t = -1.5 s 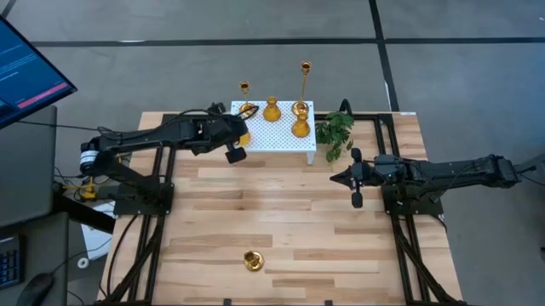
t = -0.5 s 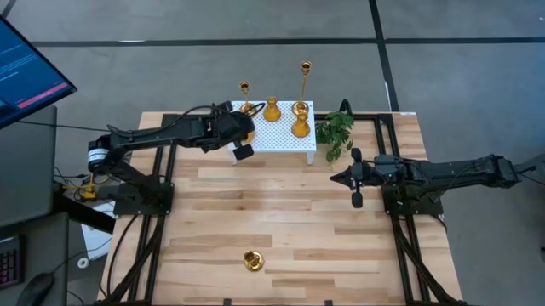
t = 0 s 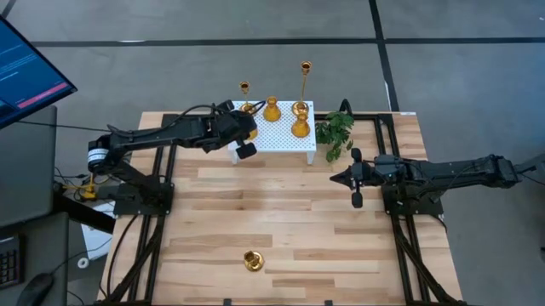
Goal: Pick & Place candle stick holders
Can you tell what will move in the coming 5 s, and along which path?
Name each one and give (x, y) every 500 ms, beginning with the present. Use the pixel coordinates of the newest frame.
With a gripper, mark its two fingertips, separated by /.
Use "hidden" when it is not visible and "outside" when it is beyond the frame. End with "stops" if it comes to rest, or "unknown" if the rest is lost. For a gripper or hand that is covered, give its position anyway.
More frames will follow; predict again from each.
robot's left gripper: (248, 123)/(249, 125) (250, 133)/(251, 136) (240, 157)/(240, 158) (242, 166)/(242, 166) (254, 190)/(254, 190) (255, 191)/(255, 191) (253, 176)/(253, 176) (247, 167)/(247, 167) (246, 168)/(246, 168) (246, 181)/(246, 181) (245, 196)/(245, 196)
robot's right gripper: (330, 178)/(330, 178) (330, 178)/(330, 178) (330, 178)/(330, 178) (329, 175)/(329, 175) (321, 172)/(321, 172) (307, 170)/(307, 170) (285, 163)/(285, 163) (261, 149)/(261, 149) (255, 147)/(255, 147) (262, 186)/(262, 186) (267, 225)/(267, 225)

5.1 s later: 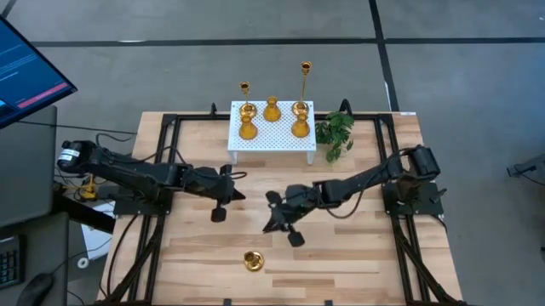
gold candlestick holder: (253, 260) (253, 260) (253, 260) (257, 255) (260, 211) (268, 154) (271, 126) (274, 123) stops
robot's right gripper: (264, 232)/(264, 231) (255, 258)/(250, 246) (251, 272)/(247, 261) (247, 263)/(247, 262) (255, 209)/(255, 209) (264, 139)/(264, 139) (270, 117)/(270, 117) (270, 110)/(270, 110) (271, 112)/(271, 112) (269, 112)/(271, 110) (268, 120)/(273, 111)

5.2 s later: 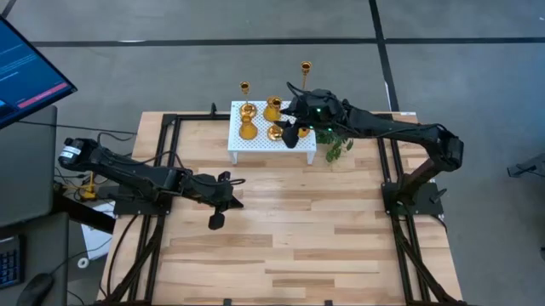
robot's left gripper: (242, 207)/(242, 207) (243, 205)/(243, 205) (242, 198)/(242, 198) (237, 193)/(237, 194) (236, 185)/(236, 185) stops
robot's right gripper: (274, 122)/(279, 112) (286, 132)/(288, 129) (290, 150)/(290, 150) (296, 178)/(296, 178) (279, 171)/(279, 171) (279, 140)/(279, 140) (274, 125)/(274, 125) (276, 127)/(276, 127) (280, 120)/(280, 120) stops

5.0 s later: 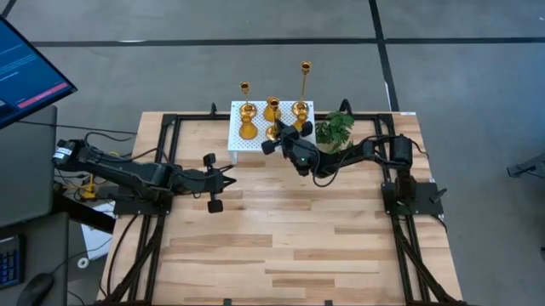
robot's right gripper: (276, 120)/(276, 120) (278, 124)/(278, 124) (277, 124)/(277, 124) (279, 125)/(279, 125) (286, 128)/(286, 128) (301, 138)/(301, 138) (301, 120)/(301, 120) (298, 114)/(298, 114) (299, 115)/(299, 115) (299, 119)/(299, 119) (293, 111)/(293, 111)

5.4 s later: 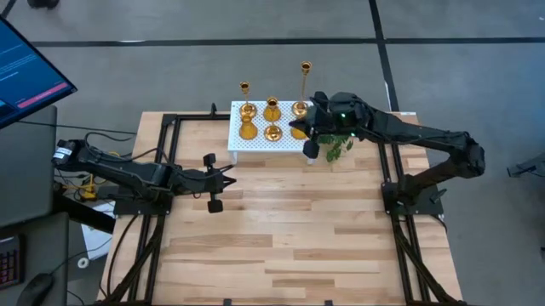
robot's right gripper: (290, 123)/(290, 123) (296, 139)/(296, 139) (304, 145)/(304, 145) (317, 158)/(317, 158) (345, 162)/(345, 162) (353, 162)/(353, 162) (359, 166)/(359, 166) (347, 174)/(347, 174) (342, 179)/(342, 179) stops

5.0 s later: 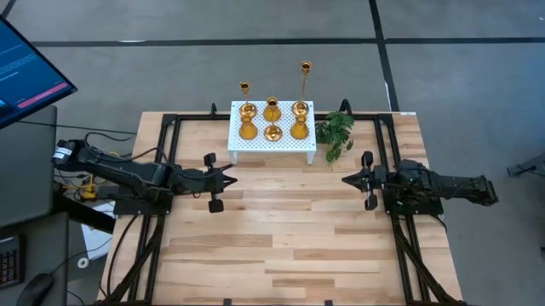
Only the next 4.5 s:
robot's left gripper: (237, 180)/(237, 181) (237, 180)/(237, 181) (237, 180)/(237, 180) (237, 180)/(237, 180) (237, 180)/(237, 180) (227, 179)/(227, 180) (210, 178)/(210, 178) (195, 174)/(195, 174) (192, 176)/(192, 177) (207, 189)/(207, 189)

